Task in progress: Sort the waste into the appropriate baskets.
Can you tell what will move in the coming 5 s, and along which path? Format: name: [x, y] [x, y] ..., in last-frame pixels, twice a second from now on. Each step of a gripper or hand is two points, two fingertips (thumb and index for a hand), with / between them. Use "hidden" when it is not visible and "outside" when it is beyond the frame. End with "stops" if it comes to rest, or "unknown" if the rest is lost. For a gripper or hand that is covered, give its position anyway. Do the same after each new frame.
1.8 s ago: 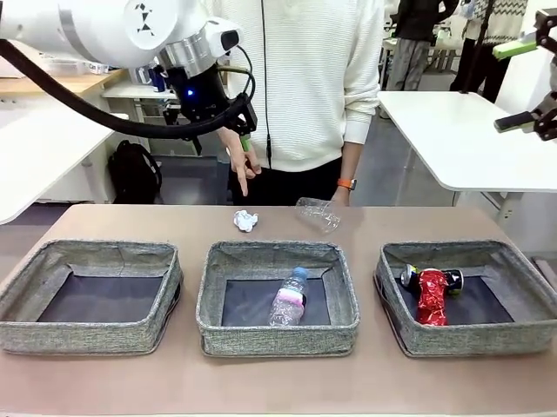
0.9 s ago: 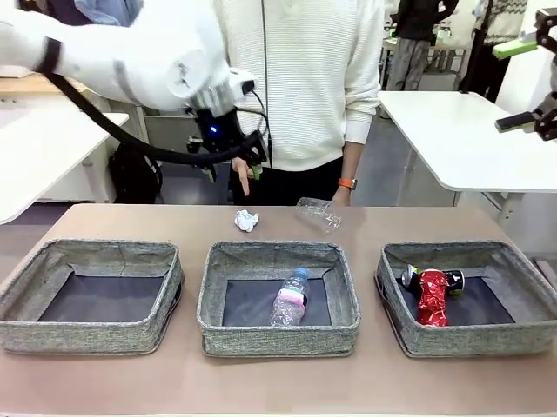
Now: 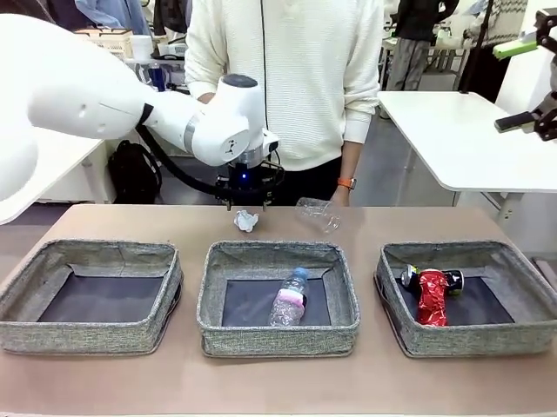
crumpled white paper: [245, 221] [245, 221] [245, 221] [245, 221] [246, 221] [248, 212] [258, 174] [225, 177] [237, 171] [281, 135] [278, 72]
hand on the left: outside outside outside outside outside outside [234, 202]/[229, 208] [224, 209]/[218, 219] [217, 209]/[212, 219] [217, 208]/[212, 219] [211, 208]/[207, 219]
hand on the right: [329, 208]/[335, 218] [328, 208]/[334, 218] [328, 208]/[335, 218] [329, 208]/[335, 218] [328, 207]/[335, 218] [325, 206]/[331, 217] [318, 205]/[324, 215] [315, 205]/[321, 215] [317, 208]/[322, 218] stops
robot's left gripper: [264, 209]/[231, 207] [263, 213]/[231, 212] [253, 217]/[238, 217] [248, 218]/[243, 217] [246, 217]/[244, 217] [247, 215]/[245, 215] [257, 170]/[255, 171] [223, 173]/[221, 173] [243, 175]/[240, 175] [291, 129]/[287, 130] [283, 70]/[279, 70]

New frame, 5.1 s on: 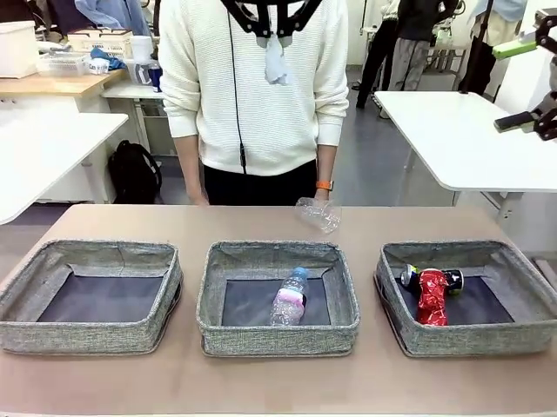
crumpled white paper: [277, 59] [278, 58] [279, 58] [279, 58] [279, 58] [279, 58] [257, 67] [190, 112] [102, 198] [85, 238] [94, 240]
hand on the left: [210, 208]/[205, 219] [217, 208]/[211, 219] [220, 208]/[215, 218] [232, 189]/[235, 197] [178, 197]/[147, 213] [171, 196]/[132, 215] [172, 195]/[134, 214] [172, 196]/[134, 215] [174, 200]/[137, 218] [176, 201]/[140, 219] [178, 202]/[142, 220]
hand on the right: [312, 208]/[317, 219] [313, 204]/[319, 215] [318, 205]/[323, 215] [322, 206]/[327, 217] [333, 208]/[338, 219] [339, 208]/[344, 218] stops
robot's left gripper: [279, 66]/[275, 66] [281, 64]/[277, 64] [282, 64]/[278, 64] [282, 64]/[278, 64] [282, 64]/[278, 64] [282, 64]/[278, 64] [281, 65]/[277, 65] [194, 104]/[191, 104] [91, 202]/[88, 202] [87, 240]/[83, 240] [111, 227]/[69, 236]

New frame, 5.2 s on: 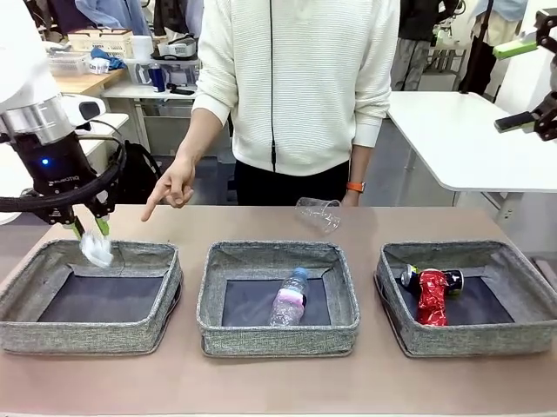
crumpled white paper: [97, 249] [100, 283] [102, 297] stops
hand on the left: [179, 202]/[144, 220] [182, 199]/[149, 217] [209, 201]/[190, 215] [232, 205]/[225, 215] [221, 206]/[216, 217] [222, 207]/[216, 217] [237, 206]/[230, 217] stops
hand on the right: [339, 210]/[345, 221] [339, 210]/[344, 220] [329, 208]/[335, 218] [319, 207]/[325, 217] [316, 206]/[321, 216] [318, 207]/[324, 218] [325, 206]/[332, 217] [317, 173]/[326, 193] [298, 150]/[317, 178] [293, 146]/[315, 175] [295, 145]/[316, 175]
robot's left gripper: [101, 233]/[82, 237] [114, 222]/[68, 232] [140, 175]/[94, 201] [124, 84]/[114, 138] [84, 116]/[81, 167] [105, 114]/[98, 163] stops
robot's right gripper: [495, 126]/[492, 60] [495, 126]/[492, 60] [495, 126]/[492, 60] [495, 126]/[492, 60] [495, 126]/[492, 60] [495, 126]/[492, 60] [495, 126]/[492, 60] [495, 126]/[492, 60] [495, 126]/[492, 60] [495, 126]/[492, 60] [480, 150]/[448, 115]

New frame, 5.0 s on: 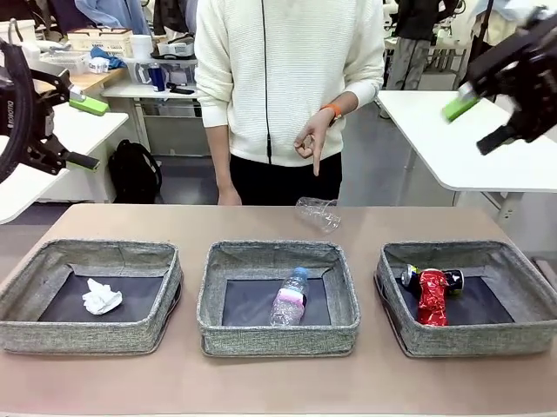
robot's right gripper: [480, 150]/[448, 115] [445, 155]/[404, 160] [422, 148]/[386, 155] [366, 150]/[343, 163] [358, 155]/[336, 168] [346, 171]/[325, 183] [338, 183]/[318, 195] [332, 198]/[312, 210] [330, 204]/[310, 215] [329, 207]/[312, 217] [325, 210]/[316, 216]

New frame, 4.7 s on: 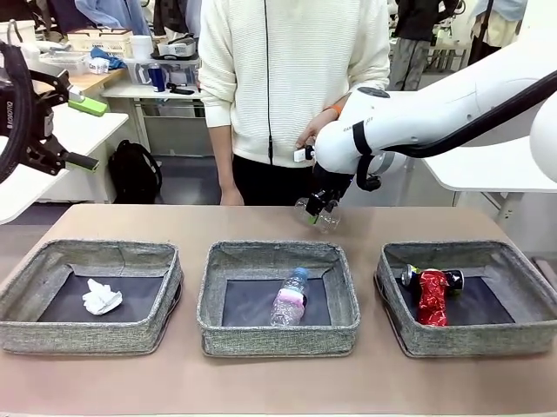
clear plastic cup: [319, 215] [317, 215] [319, 214] [349, 195] [364, 178] [356, 165] [328, 138] [285, 88] [289, 61] [287, 66] [287, 66]
hand on the left: [244, 206]/[237, 217] [244, 206]/[237, 217] [243, 206]/[236, 217] [239, 207]/[233, 218] [233, 207]/[228, 218] [225, 207]/[220, 217] [219, 207]/[214, 218] [224, 207]/[219, 217] [236, 207]/[230, 218] [248, 207]/[242, 217] [243, 207]/[237, 217]
hand on the right: [296, 146]/[315, 177] [296, 146]/[315, 177] [295, 145]/[314, 177] [310, 179]/[322, 195] [318, 200]/[325, 208] [316, 204]/[322, 212] [314, 207]/[320, 217] [317, 208]/[323, 218] [328, 208]/[334, 219] [344, 208]/[349, 220] [337, 208]/[342, 219]
robot's right gripper: [327, 209]/[314, 217] [323, 211]/[318, 214] [322, 211]/[321, 212] [336, 204]/[336, 204] [385, 184]/[384, 184] [379, 186]/[379, 187] [321, 131]/[320, 131] [287, 91]/[286, 91] [289, 73]/[288, 73] stops

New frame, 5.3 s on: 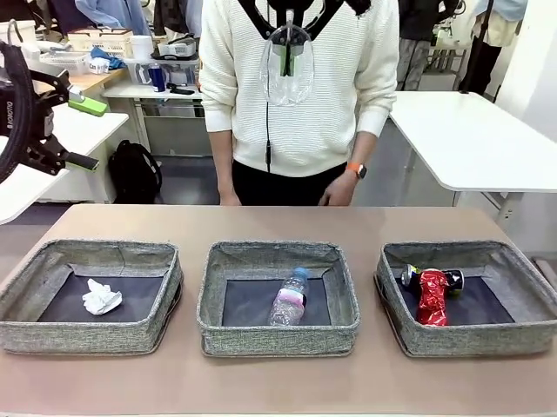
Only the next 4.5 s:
clear plastic cup: [287, 66] [287, 66] [287, 66] [287, 67] [284, 144] [295, 220] [303, 231] [305, 274] [317, 286] [322, 289]
plastic bottle with pink label: [289, 300] [289, 300] [289, 300] [289, 300] [289, 300] [289, 300] [289, 300] [288, 300] [274, 292] [276, 294]
hand on the right: [319, 205]/[327, 213] [285, 175]/[293, 197] [269, 174]/[284, 201] [266, 175]/[284, 202] [266, 175]/[284, 202] [266, 175]/[285, 200] [266, 173]/[287, 196] [268, 168]/[287, 195] [273, 178]/[289, 203] outside
robot's right gripper: [289, 76]/[288, 76] [289, 76]/[288, 76] [289, 76]/[288, 76] [289, 76]/[288, 76] [275, 129]/[274, 129] [294, 224]/[293, 224] [307, 229]/[300, 229] [325, 223]/[283, 225] [327, 222]/[283, 223] [330, 220]/[279, 221]

